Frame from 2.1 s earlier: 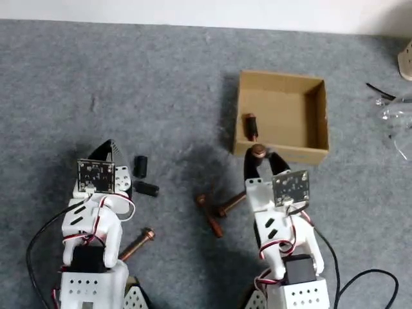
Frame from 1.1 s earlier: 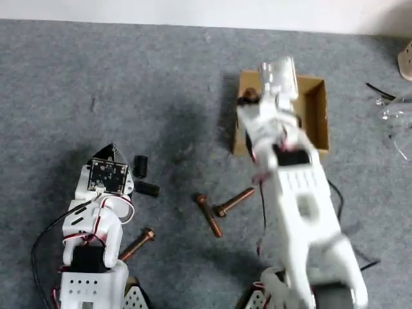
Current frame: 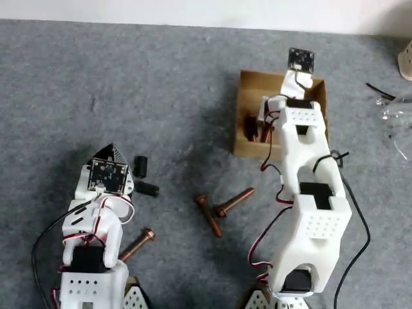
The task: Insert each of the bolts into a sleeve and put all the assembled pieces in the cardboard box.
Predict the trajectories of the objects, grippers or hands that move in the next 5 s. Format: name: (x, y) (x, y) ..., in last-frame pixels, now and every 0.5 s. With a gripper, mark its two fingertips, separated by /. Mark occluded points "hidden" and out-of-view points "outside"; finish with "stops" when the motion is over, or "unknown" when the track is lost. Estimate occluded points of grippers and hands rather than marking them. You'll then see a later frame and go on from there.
left gripper: (111, 144)/(115, 144) (111, 144)/(115, 144) (111, 144)/(115, 144) (111, 144)/(115, 144) (111, 144)/(115, 144) (111, 144)/(115, 144) (111, 144)/(115, 144) (111, 144)/(115, 144) (111, 144)/(115, 144) (107, 144)/(110, 144) (96, 145)/(100, 145)
right gripper: (262, 120)/(275, 120) (259, 122)/(279, 123) (230, 131)/(250, 127) (251, 152)/(267, 150) (271, 173)/(285, 173) (291, 194)/(303, 196) (284, 194)/(296, 195) (279, 194)/(290, 195) (278, 194)/(290, 195) (253, 191)/(264, 189) (191, 185)/(201, 177)

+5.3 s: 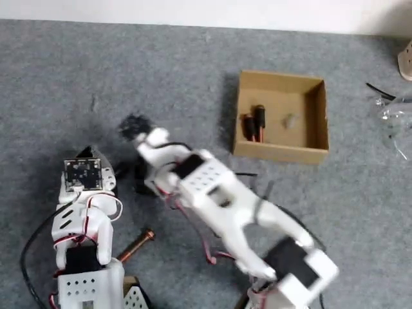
black sleeve: (146, 189) hidden hidden hidden hidden hidden hidden hidden hidden (267, 191) (266, 189)
left gripper: (89, 145)/(93, 145) (85, 146)/(89, 146) (85, 147)/(89, 147) (84, 145)/(88, 145) (84, 145)/(88, 145) (84, 145)/(88, 145) (82, 144)/(86, 144) (82, 144)/(86, 144) (82, 144)/(86, 144) (102, 142)/(106, 142) (143, 178)/(148, 180)
right gripper: (153, 181)/(164, 169) (137, 195)/(149, 178) (138, 197)/(151, 180) (143, 195)/(151, 181) (149, 191)/(156, 179) (149, 192)/(156, 180) (161, 162)/(172, 155) (223, 124)/(236, 120) (245, 160)/(258, 157) (259, 193)/(275, 193) (258, 190)/(274, 190)

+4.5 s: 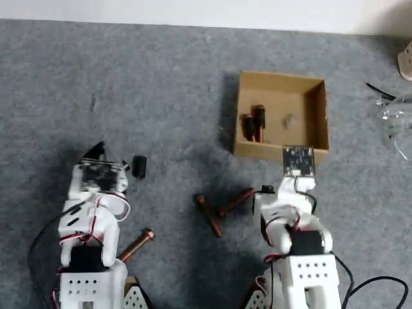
left gripper: (102, 142)/(106, 142) (143, 178)/(148, 180) (148, 209)/(155, 214) (136, 224)/(157, 239) (131, 229)/(154, 245) (131, 232)/(152, 248) (131, 234)/(150, 250) (130, 234)/(147, 248) (132, 237)/(142, 245) (135, 236)/(144, 242) (147, 193)/(155, 199)

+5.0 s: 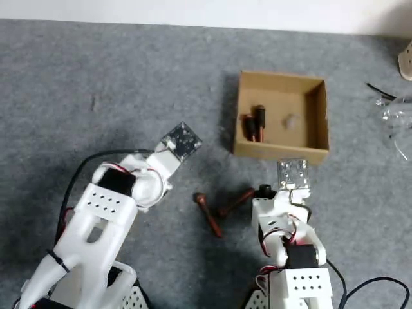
black sleeve: (265, 191) (265, 189) (265, 189) (265, 189) (265, 189) (265, 189) (265, 189) (265, 189) (265, 189) (265, 188) (265, 183)
copper bolt: hidden hidden (156, 153) hidden hidden hidden hidden (160, 196) (160, 196) (158, 194) (151, 183)
left gripper: (147, 193)/(155, 199) (145, 142)/(155, 147) (151, 144)/(165, 153) (147, 173)/(156, 178) (158, 185)/(167, 192) (158, 191)/(166, 198) (153, 193)/(165, 204) (150, 194)/(164, 208) (151, 195)/(162, 205) (151, 192)/(159, 199) (146, 177)/(155, 183)
right gripper: (257, 192)/(273, 192) (257, 190)/(273, 190) (257, 190)/(273, 190) (257, 190)/(273, 190) (257, 190)/(273, 190) (257, 190)/(273, 190) (257, 190)/(273, 190) (257, 190)/(273, 190) (257, 190)/(273, 190) (257, 189)/(273, 189) (257, 183)/(273, 183)

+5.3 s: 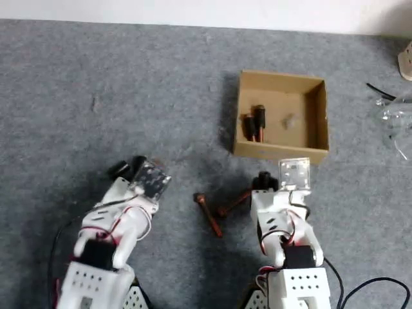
black sleeve: (265, 180) (245, 177) (234, 171) (206, 180) (200, 174) (201, 172) (205, 171) (204, 171) stops
copper bolt: (147, 176) (145, 162) (136, 144) (150, 133) (171, 136) (179, 141) (190, 148) (190, 147) (184, 144) (182, 144) (189, 155)
left gripper: (143, 169)/(152, 174) (142, 156)/(151, 159) (133, 141)/(142, 142) (145, 131)/(154, 129) (166, 134)/(176, 133) (173, 139)/(182, 138) (184, 145)/(194, 146) (184, 144)/(194, 145) (179, 142)/(188, 142) (176, 142)/(186, 142) (183, 153)/(193, 152)
right gripper: (257, 180)/(272, 180) (238, 178)/(252, 175) (227, 171)/(241, 167) (199, 181)/(210, 172) (192, 174)/(203, 165) (193, 173)/(205, 162) (196, 173)/(208, 161) (195, 173)/(207, 161) (192, 173)/(204, 163) (191, 174)/(203, 163) (194, 175)/(206, 163)

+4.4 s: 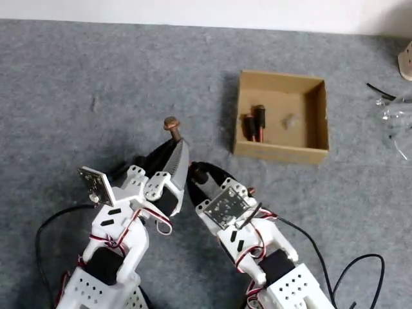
black sleeve: (198, 173) (201, 173) (204, 173) (205, 173) (207, 170) (224, 162) (241, 158) (256, 159) hidden hidden hidden
copper bolt: (180, 142) (188, 153) (195, 164) (196, 167) (209, 173) (225, 164) (242, 161) (257, 162) hidden hidden hidden
left gripper: (174, 140)/(184, 140) (182, 151)/(192, 150) (189, 162)/(199, 161) (190, 164)/(200, 163) (187, 163)/(232, 174) (140, 145)/(174, 142) (131, 143)/(136, 143) (118, 145)/(122, 145) stops
right gripper: (190, 174)/(202, 164) (193, 174)/(205, 163) (196, 175)/(209, 163) (196, 175)/(209, 163) (198, 173)/(212, 160) (215, 163)/(229, 154) (232, 158)/(247, 151) (250, 156)/(265, 152) (261, 140)/(276, 139) (272, 124)/(286, 126) (271, 123)/(288, 125)

